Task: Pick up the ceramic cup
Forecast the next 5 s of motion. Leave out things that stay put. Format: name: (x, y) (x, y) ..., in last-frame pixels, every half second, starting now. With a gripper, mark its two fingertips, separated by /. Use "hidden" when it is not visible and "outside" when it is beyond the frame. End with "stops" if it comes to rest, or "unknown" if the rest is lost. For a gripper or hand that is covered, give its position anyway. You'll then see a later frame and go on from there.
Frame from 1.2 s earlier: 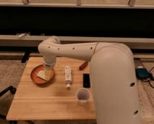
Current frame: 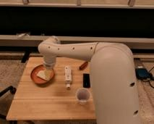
robot's right gripper: (47, 80)/(51, 66) (47, 80)/(51, 66) (47, 80)/(51, 66) (47, 80)/(51, 66) (49, 83)/(52, 67) (58, 89)/(62, 72) (67, 91)/(73, 74) (74, 92)/(81, 76) (78, 95)/(85, 80) (82, 97)/(88, 83) (84, 97)/(89, 83)

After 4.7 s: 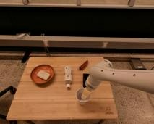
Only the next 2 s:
white ceramic cup: (83, 96) (83, 96) (83, 94) (81, 90) (79, 86)
robot's right gripper: (83, 97)/(89, 83) (83, 96)/(88, 84) (83, 90)/(85, 87) (81, 85)/(82, 84) (80, 81)/(80, 81)

